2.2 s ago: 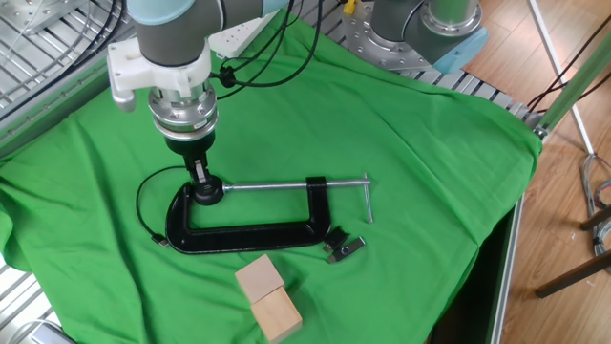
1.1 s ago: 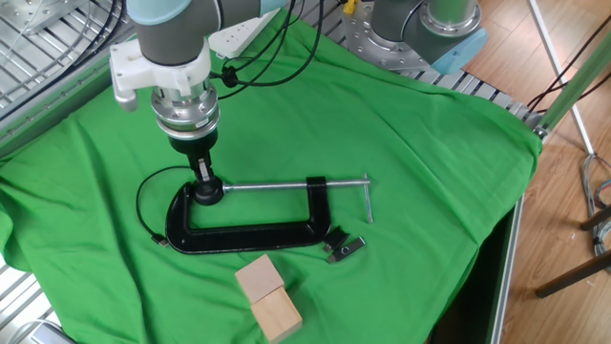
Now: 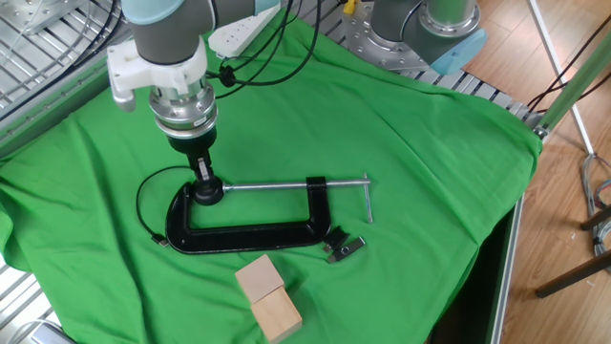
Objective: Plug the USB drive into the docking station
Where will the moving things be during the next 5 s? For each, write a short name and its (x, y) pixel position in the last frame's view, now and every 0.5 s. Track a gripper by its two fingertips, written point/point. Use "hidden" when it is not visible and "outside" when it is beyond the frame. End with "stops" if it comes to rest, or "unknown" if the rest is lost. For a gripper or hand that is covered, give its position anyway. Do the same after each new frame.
silver USB drive: (206, 182) (205, 181) (204, 178) (201, 178) (195, 177) (191, 182) (190, 191) (197, 194) (202, 188) (198, 184) (193, 180)
gripper: (205, 180)/(205, 180) (204, 180)/(204, 179) (202, 176)/(202, 175) (198, 173)/(197, 173) (194, 176)/(194, 175) (195, 184)/(194, 184) (196, 192)/(195, 192) (200, 196)/(199, 196) (208, 191)/(207, 191) (201, 185)/(200, 185) (195, 180)/(194, 180)

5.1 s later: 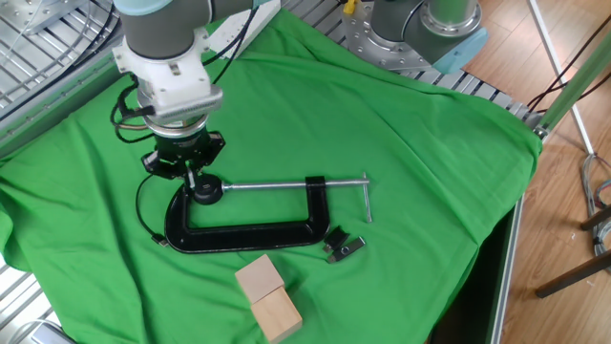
silver USB drive: (192, 180) (200, 174) (203, 173) (210, 175) (216, 176) (209, 172) (201, 172) stops
gripper: (193, 180)/(192, 181) (201, 176)/(200, 176) (202, 172)/(201, 173) (203, 177)/(203, 178) (221, 177)/(221, 178) (217, 175)/(217, 175) (204, 174)/(204, 175) stops

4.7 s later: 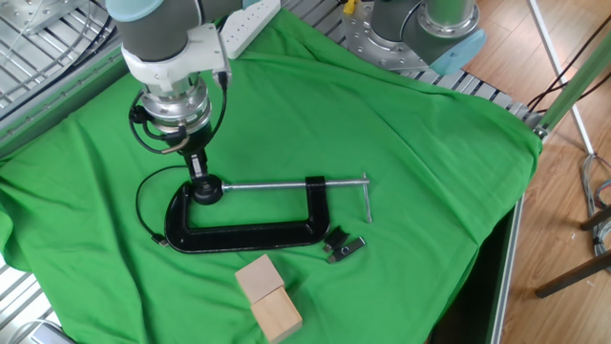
round black docking station: (207, 189) (207, 189) (207, 189) (207, 189) (207, 189) (207, 189) (206, 190) (206, 190) (199, 191) stops
gripper: (204, 176)/(204, 176) (201, 176)/(201, 177) (202, 177)/(202, 178) (206, 179)/(206, 180) (207, 179)/(207, 180) (206, 179)/(206, 180) (205, 181)/(206, 181) (206, 182)/(206, 183) (204, 183)/(205, 184) (190, 165)/(194, 190) (188, 161)/(191, 182)

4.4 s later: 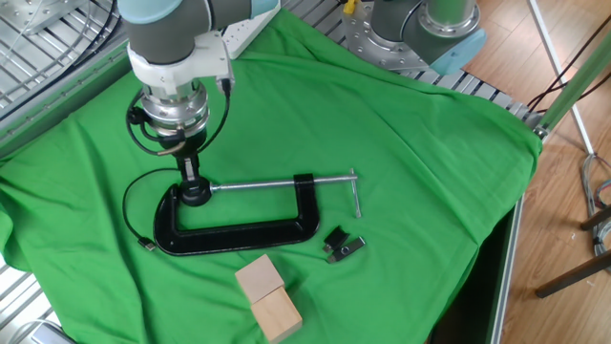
gripper: (191, 166)/(195, 191) (188, 160)/(191, 183) (192, 162)/(193, 182) (194, 175)/(195, 175) (195, 177)/(195, 178) (191, 165)/(193, 185) (192, 160)/(193, 179) (199, 163)/(198, 180) (209, 176)/(200, 190) (189, 183)/(188, 183) (191, 178)/(190, 178)

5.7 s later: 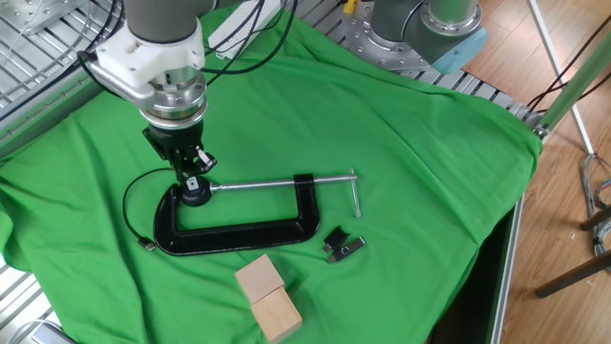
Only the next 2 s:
gripper: (186, 180)/(185, 180) (185, 172)/(185, 172) (183, 163)/(183, 163) (178, 166)/(178, 166) (174, 166)/(173, 165)

